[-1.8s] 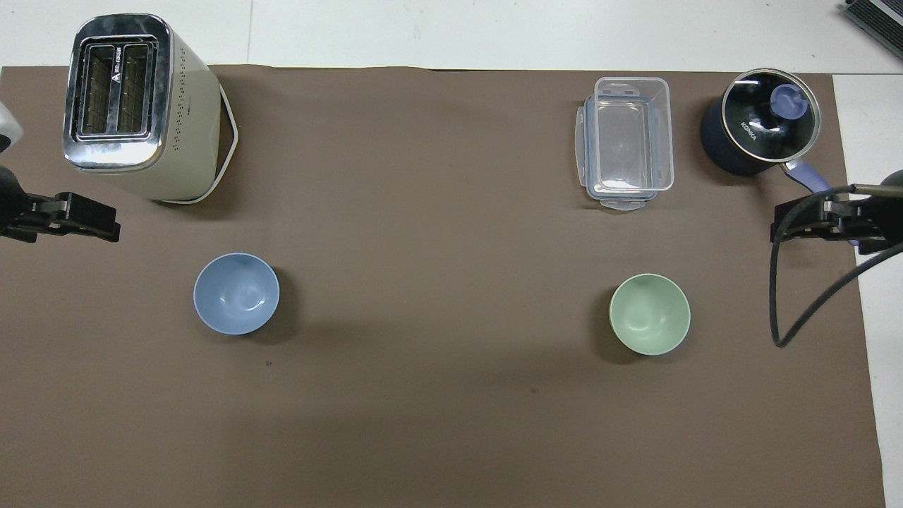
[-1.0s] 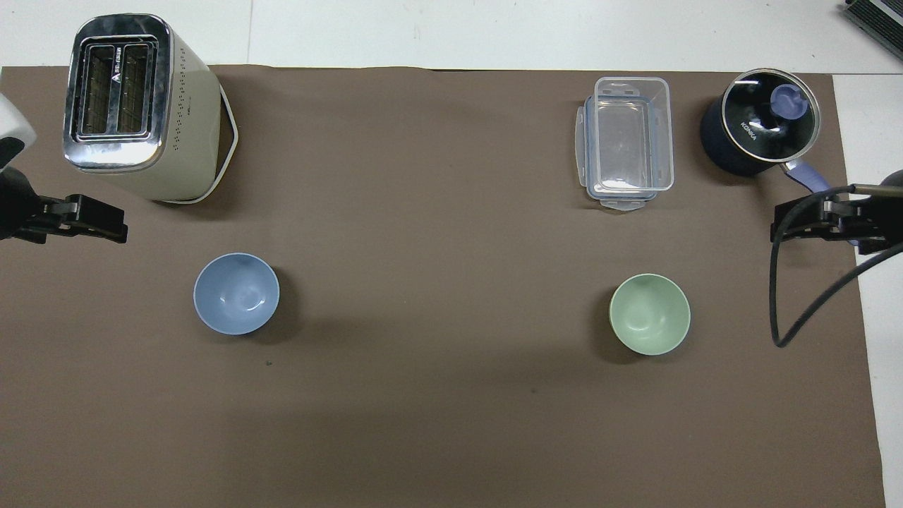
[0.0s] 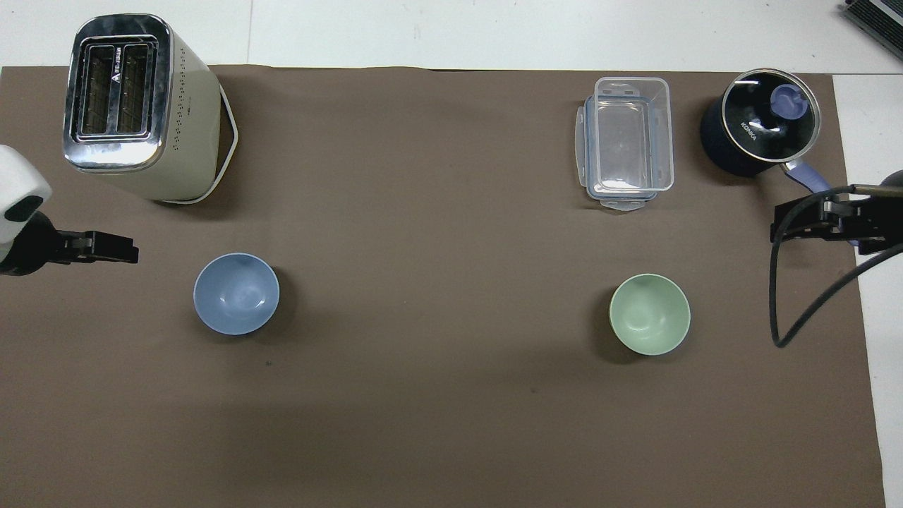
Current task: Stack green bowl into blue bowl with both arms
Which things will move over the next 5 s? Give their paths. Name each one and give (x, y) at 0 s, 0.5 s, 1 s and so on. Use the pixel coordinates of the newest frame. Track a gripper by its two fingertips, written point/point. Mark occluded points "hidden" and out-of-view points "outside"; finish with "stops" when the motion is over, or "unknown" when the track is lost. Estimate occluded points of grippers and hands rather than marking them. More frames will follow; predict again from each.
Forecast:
blue bowl: (236, 294) (236, 294) (238, 293) (241, 278) (270, 264) (363, 293) (401, 312) (416, 323) stops
robot's left gripper: (129, 253)/(66, 254) (193, 272)/(140, 271) (229, 281)/(202, 280) (208, 270)/(205, 270) (227, 258)/(225, 258) (328, 282)/(325, 282) (389, 310)/(377, 309) (359, 264)/(310, 266) (262, 231)/(208, 234) (161, 235)/(95, 234) (126, 240)/(52, 237)
robot's right gripper: (861, 243)/(777, 233) (861, 243)/(777, 233) (861, 243)/(777, 233) (861, 243)/(777, 233) (861, 243)/(777, 233) (861, 243)/(777, 233) (861, 243)/(777, 233) (861, 243)/(777, 233) (861, 240)/(778, 229) (794, 225)/(724, 215) (712, 269)/(658, 263)

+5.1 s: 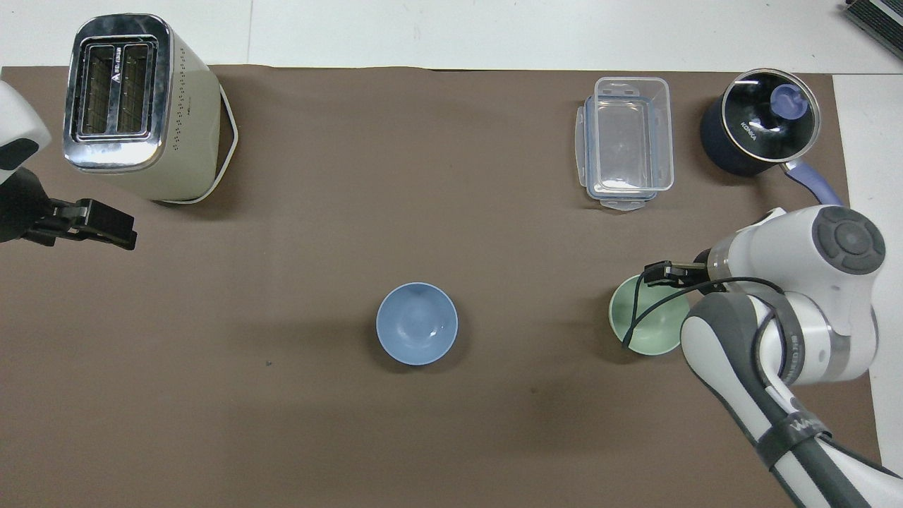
green bowl: (649, 313) (649, 313) (649, 313) (624, 307) (538, 305) (456, 321) (431, 330) (420, 326) stops
robot's right gripper: (704, 288)/(652, 282) (705, 312)/(653, 309) (694, 315)/(657, 312) (667, 306)/(664, 306) (578, 297)/(575, 297) (500, 322)/(497, 322) (473, 332)/(470, 331) (458, 329)/(454, 329) (468, 316)/(431, 313) (571, 280)/(513, 270) (740, 235)/(668, 223)

